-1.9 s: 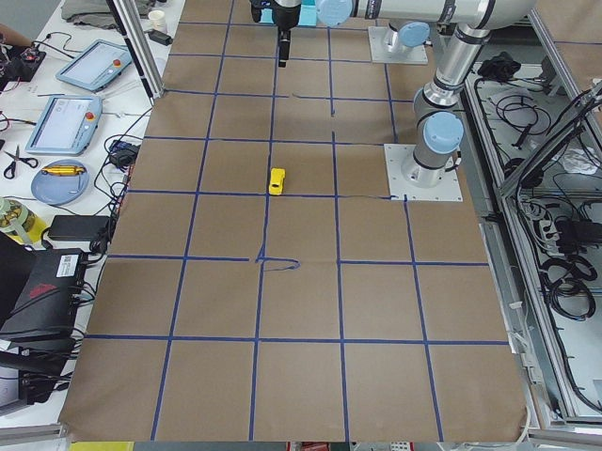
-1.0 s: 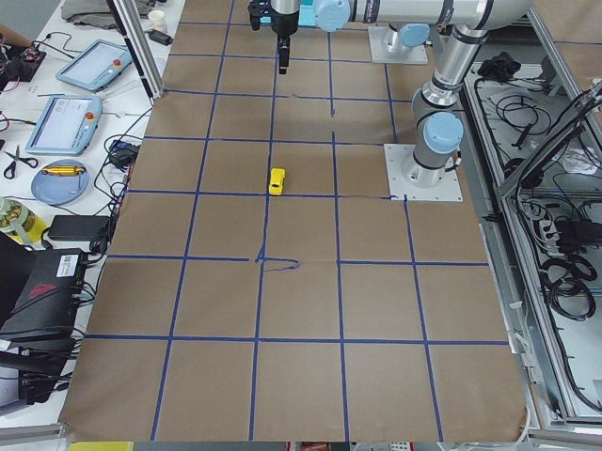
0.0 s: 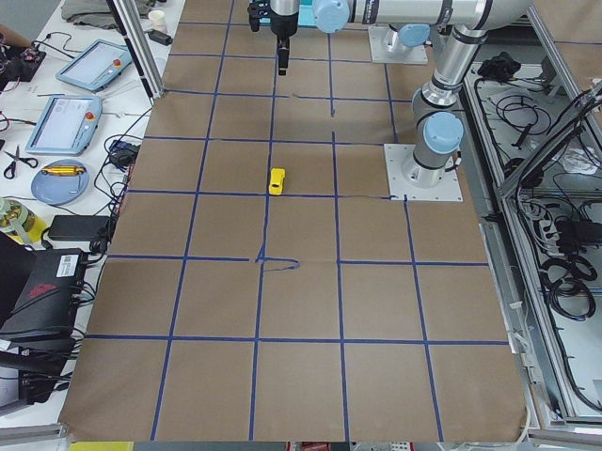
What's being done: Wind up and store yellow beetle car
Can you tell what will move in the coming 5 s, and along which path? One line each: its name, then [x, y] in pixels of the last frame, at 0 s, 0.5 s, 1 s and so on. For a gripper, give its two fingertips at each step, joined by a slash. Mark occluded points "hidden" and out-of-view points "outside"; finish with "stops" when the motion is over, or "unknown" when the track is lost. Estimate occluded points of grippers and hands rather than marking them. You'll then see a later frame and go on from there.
robot's left gripper: [282, 76]/[282, 57] [282, 76]/[282, 57] [282, 76]/[282, 57] [282, 76]/[282, 57] [282, 76]/[282, 57] [278, 93]/[286, 75] [273, 133]/[292, 117] [263, 151]/[288, 148] [262, 165]/[285, 169] [263, 175]/[286, 178] [265, 177]/[286, 180]

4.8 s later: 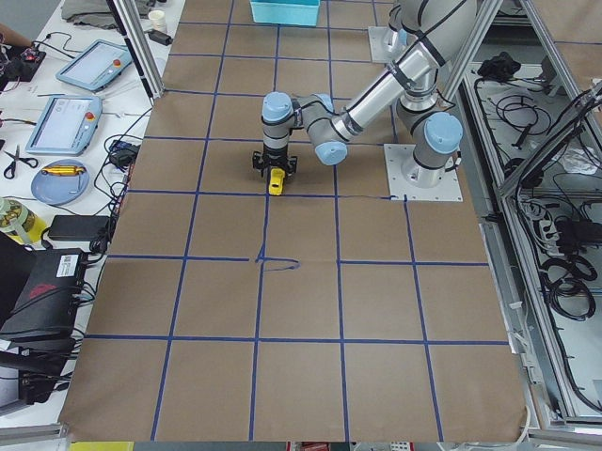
yellow beetle toy car: [277, 181] [276, 181] [276, 181] [275, 182] [274, 182] [274, 183] [273, 185] [273, 189] [273, 194] [274, 199] [274, 204]
robot's left gripper: [264, 176]/[286, 179] [266, 178]/[286, 180] [268, 179]/[283, 180] [269, 179]/[282, 181] [270, 180]/[280, 181] [269, 180]/[280, 182] [269, 182]/[280, 183] [269, 188]/[279, 188] [268, 190]/[278, 191] [269, 195]/[280, 196] [270, 203]/[281, 204]

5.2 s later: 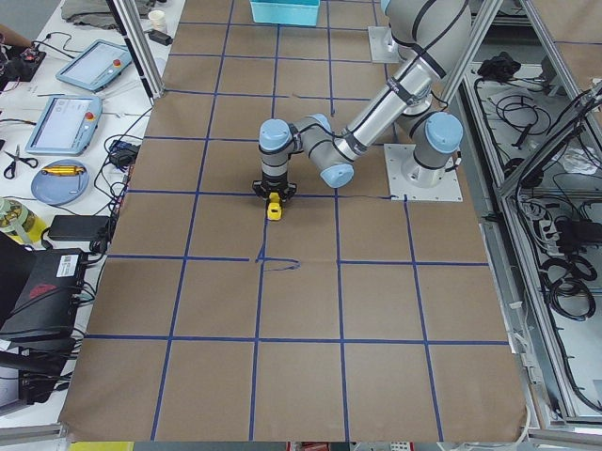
yellow beetle toy car: [274, 207] [274, 208] [274, 210] [275, 202] [277, 166] [279, 130] hidden hidden hidden hidden [280, 52]
robot's left gripper: [270, 205]/[281, 205] [269, 206]/[280, 206] [270, 208]/[280, 208] [271, 209]/[282, 210] [263, 206]/[288, 208] [263, 205]/[289, 206] [264, 190]/[289, 187] [262, 136]/[285, 127] [268, 81]/[283, 66] [281, 66]/[288, 49] [286, 70]/[290, 51]
robot's right gripper: outside outside outside outside outside outside outside outside outside [294, 1]/outside [292, 22]/[274, 16]

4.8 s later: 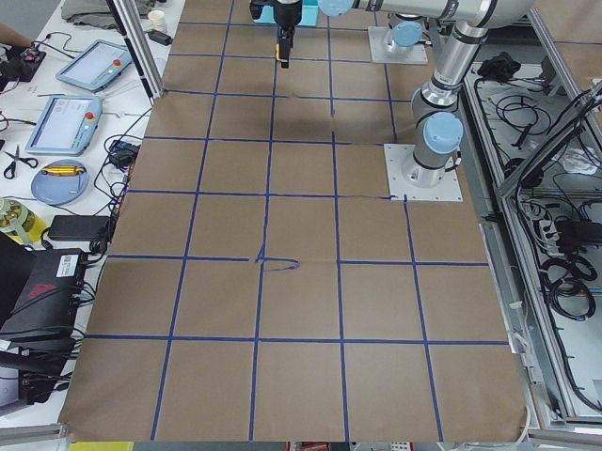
yellow beetle toy car: [280, 52] [280, 52] [280, 52] [280, 52] [277, 43] [274, 34] [271, 27] hidden hidden hidden hidden
robot's right gripper: [292, 15]/[274, 8] [292, 32]/[273, 28] [289, 43]/[270, 41] [287, 51]/[268, 49] [286, 54]/[272, 53] [282, 49]/[272, 48] [277, 24]/[267, 23] outside outside outside [293, 0]/[285, 0]

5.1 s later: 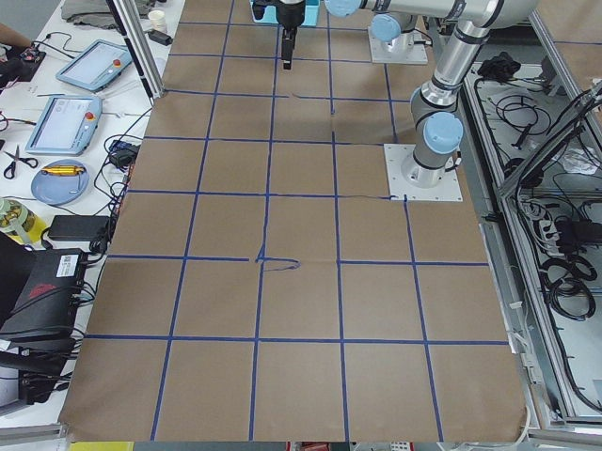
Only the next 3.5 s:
robot's right gripper: [293, 1]/[284, 1] [291, 4]/[282, 4] [292, 1]/outside outside outside outside outside outside

